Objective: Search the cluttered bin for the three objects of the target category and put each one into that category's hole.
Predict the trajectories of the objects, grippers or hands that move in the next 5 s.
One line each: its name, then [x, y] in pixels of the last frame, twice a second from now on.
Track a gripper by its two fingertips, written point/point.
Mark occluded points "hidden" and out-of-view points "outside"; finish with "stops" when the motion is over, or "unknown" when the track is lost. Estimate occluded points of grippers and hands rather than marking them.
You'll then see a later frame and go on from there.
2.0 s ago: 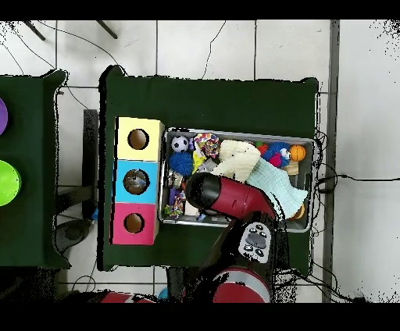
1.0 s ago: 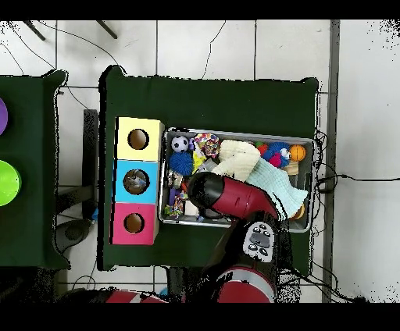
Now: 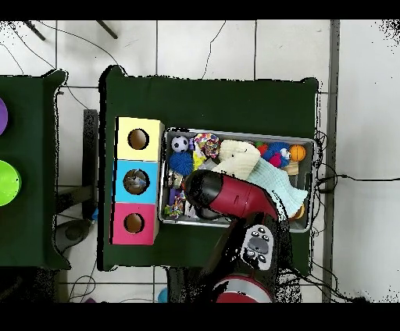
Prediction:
gripper: [210, 205]/[222, 204] [203, 206]/[215, 204] [204, 205]/[216, 204] [211, 204]/[223, 203] [208, 200]/[219, 201] [199, 197]/[211, 197] [198, 196]/[210, 196] [195, 198]/[206, 197] [188, 203]/[200, 202] [194, 209]/[206, 207] [198, 208]/[210, 206]

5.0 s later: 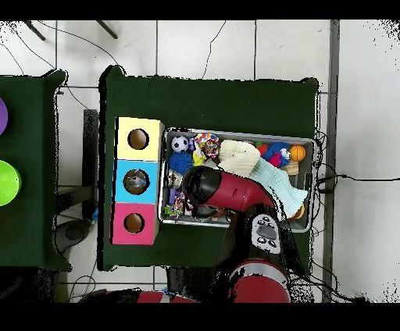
silver and blue wrapped packet: [200, 211] [203, 213] [204, 214] [202, 217] [199, 222] [199, 223] [199, 222] [199, 221] [199, 220] [202, 217] [205, 214]
gripper: [198, 208]/[210, 207] [200, 206]/[212, 205] [201, 207]/[213, 206] [200, 209]/[212, 208] [196, 214]/[208, 213] [199, 215]/[210, 214] [203, 212]/[208, 211] [207, 209]/[207, 209] [207, 209]/[207, 209] [209, 208]/[209, 208] [210, 204]/[210, 204]

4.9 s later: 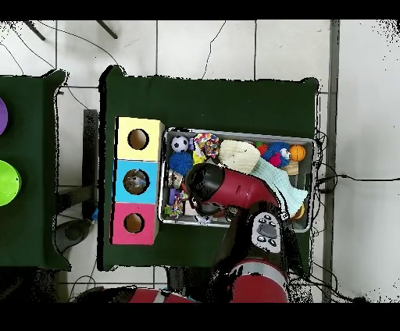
silver and blue wrapped packet: [204, 215] [208, 206] hidden [208, 205] stops
gripper: [210, 204]/[210, 204] [211, 195]/[211, 195] [220, 178]/[220, 178] [226, 169]/[226, 169] [229, 169]/[229, 169] [226, 184]/[226, 184] [227, 193]/[227, 193] [228, 196]/[228, 196] [224, 195]/[224, 195] [219, 196]/[231, 197] [222, 196]/[234, 196]

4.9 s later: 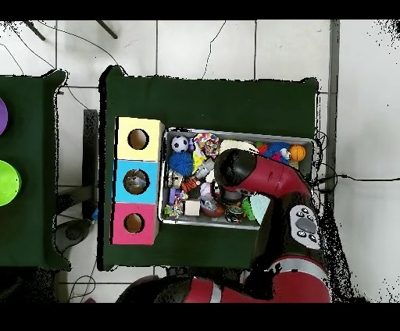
silver and blue wrapped packet: [209, 205] [209, 205] [209, 205] [209, 205] [208, 205] [206, 205] [201, 206] stops
gripper: [222, 196]/[234, 196] [219, 193]/[231, 193] [218, 191]/[229, 192] [216, 194]/[228, 195] [215, 198]/[227, 200] [209, 201]/[220, 203] [202, 203]/[213, 205] stops

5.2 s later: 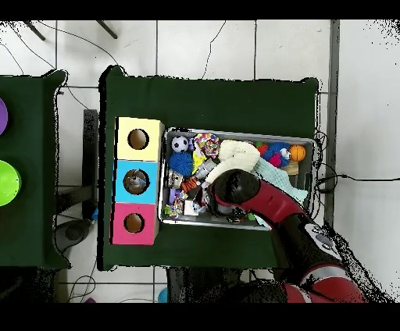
silver and blue wrapped packet: [200, 206] [200, 206] [201, 205] [201, 203] [202, 202] [203, 200] [203, 197] [201, 191] [201, 187] [190, 185] [176, 183]
gripper: [200, 202]/[211, 203] [200, 201]/[211, 203] [203, 201]/[211, 202] [203, 199]/[211, 200] [205, 198]/[212, 200] [206, 199]/[213, 201] [205, 197]/[212, 199] [203, 191]/[210, 193] [202, 186]/[209, 188] [190, 186]/[197, 188] [175, 184]/[182, 186]

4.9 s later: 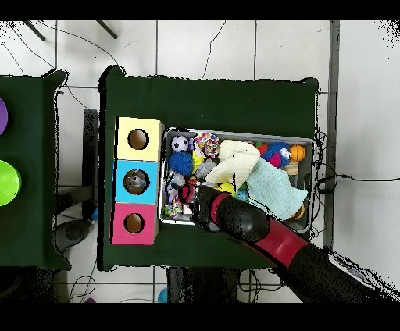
silver and blue wrapped packet: [177, 183] [166, 182] [163, 171] [159, 167] [148, 170] [138, 167] [132, 167] [129, 168] [129, 174] [130, 181] [131, 180]
gripper: [177, 185]/[184, 187] [168, 182]/[176, 184] [165, 173]/[173, 175] [163, 168]/[170, 171] [152, 170]/[159, 174] [140, 167]/[148, 171] [135, 167]/[142, 171] [132, 168]/[140, 172] [131, 175]/[139, 178] [132, 183]/[140, 187] [132, 182]/[140, 185]

